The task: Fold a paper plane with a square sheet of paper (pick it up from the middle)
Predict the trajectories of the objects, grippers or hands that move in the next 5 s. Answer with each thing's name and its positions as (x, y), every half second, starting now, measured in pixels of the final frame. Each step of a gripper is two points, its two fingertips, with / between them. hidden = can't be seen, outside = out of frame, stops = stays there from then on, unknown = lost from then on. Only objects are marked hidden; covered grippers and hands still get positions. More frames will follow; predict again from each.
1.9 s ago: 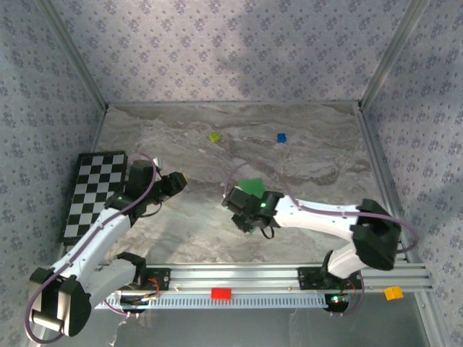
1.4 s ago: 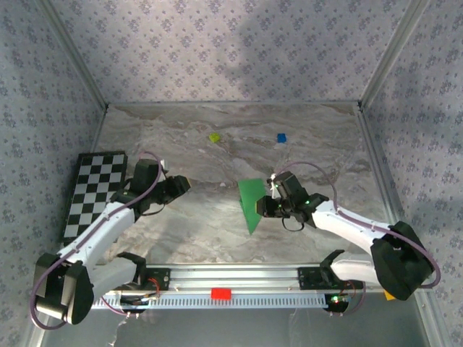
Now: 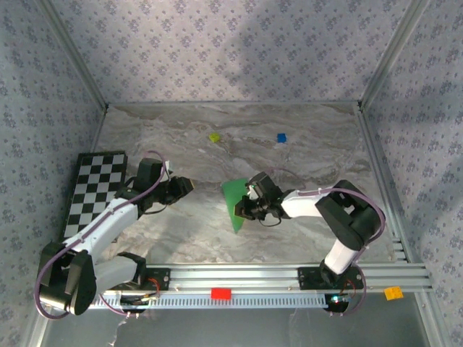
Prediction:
robot's left gripper: (188, 190)/(193, 187) (189, 190)/(193, 187) (194, 191)/(198, 188) (217, 191)/(220, 189) (231, 198)/(232, 198) (228, 206)/(228, 206) (228, 207)/(228, 207) (226, 206)/(227, 206) (223, 197)/(223, 196) (222, 203)/(222, 203) (222, 203)/(222, 203)
robot's right gripper: (235, 214)/(236, 214) (227, 215)/(229, 215) (243, 204)/(245, 205) (254, 203)/(256, 204) (256, 202)/(258, 203) (255, 196)/(259, 198) (264, 188)/(266, 189) (253, 193)/(256, 195) (249, 195)/(252, 197) (248, 199)/(251, 200) (248, 199)/(250, 201)

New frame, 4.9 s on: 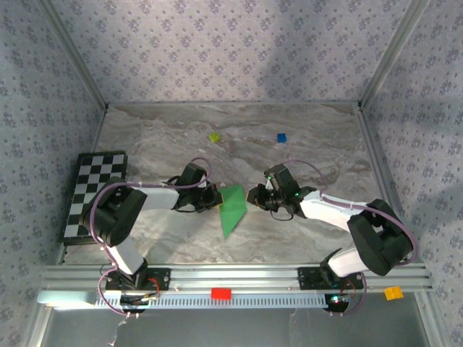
robot's right gripper: (248, 199)/(251, 200) (246, 203)/(249, 205) (244, 206)/(249, 209) (246, 206)/(252, 210) (243, 205)/(248, 208) (241, 202)/(246, 206) (239, 203)/(245, 207) (238, 200)/(242, 204) (238, 201)/(243, 206) (238, 199)/(243, 203) (235, 201)/(240, 204)

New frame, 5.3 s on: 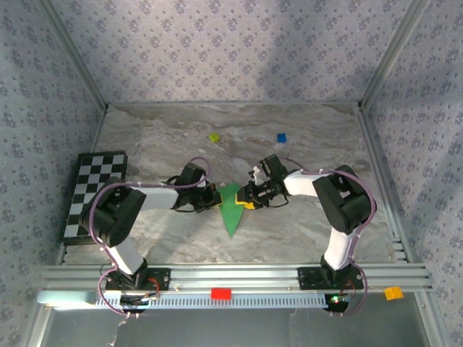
robot's left gripper: (221, 202)/(221, 202) (220, 203)/(220, 203) (218, 194)/(221, 193) (224, 200)/(224, 199) (225, 210)/(225, 210) (225, 209)/(225, 209) (224, 208)/(224, 208) (224, 208)/(224, 208) (220, 206)/(224, 204) (221, 209)/(231, 211) (226, 210)/(237, 216)
robot's right gripper: (236, 202)/(241, 205) (240, 205)/(240, 205) (243, 206)/(244, 206) (243, 206)/(243, 206) (242, 203)/(244, 205) (241, 195)/(246, 199) (241, 195)/(245, 199) (241, 193)/(244, 196) (243, 194)/(243, 195) stops

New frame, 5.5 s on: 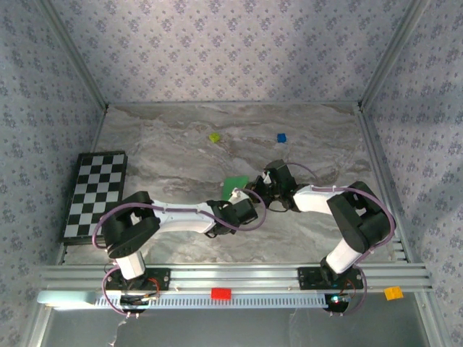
green folded paper: (234, 197) (234, 197) (234, 197) (235, 198) (240, 200) (244, 200) stops
robot's left gripper: (225, 212)/(230, 215) (225, 212)/(229, 214) (225, 211)/(229, 214) (227, 213)/(227, 213) (232, 214)/(232, 214) (238, 216)/(238, 216) (242, 215)/(242, 215) (240, 217)/(240, 217) (237, 212)/(237, 212) (240, 215)/(240, 215) (243, 216)/(243, 216)
robot's right gripper: (242, 193)/(242, 193) (242, 192)/(242, 193) (242, 192)/(243, 192) (243, 193)/(244, 193) (256, 186)/(264, 194) (261, 189)/(269, 195) (276, 188)/(284, 191) (287, 193)/(296, 197) (276, 199)/(284, 202) (253, 198)/(258, 200) (246, 198)/(251, 199)

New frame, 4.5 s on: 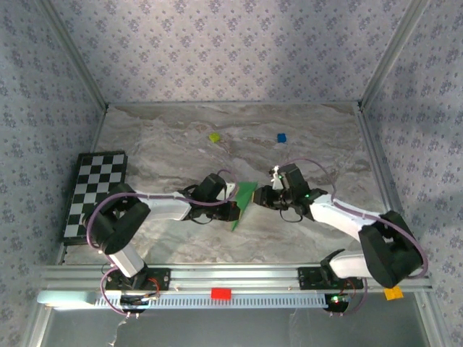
robot's right gripper: (253, 198)/(258, 200) (246, 198)/(250, 199) (247, 199)/(250, 200) (252, 200)/(253, 200) (249, 199)/(251, 200) (246, 197)/(247, 198) stops

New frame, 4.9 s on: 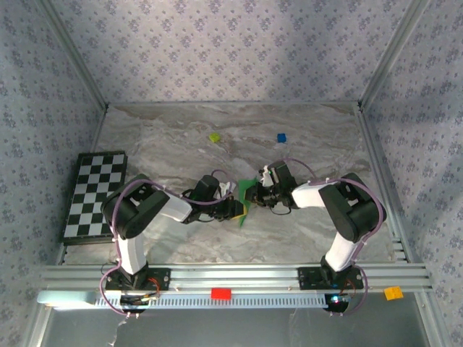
robot's left gripper: (244, 213)/(246, 213) (242, 214)/(242, 214) (242, 215)/(243, 215) (241, 217)/(242, 217) (240, 220)/(240, 220) (241, 220)/(241, 220) (240, 220)/(240, 220) (237, 222)/(238, 222) (235, 222)/(237, 221) (234, 215)/(238, 214) (238, 216)/(240, 216)

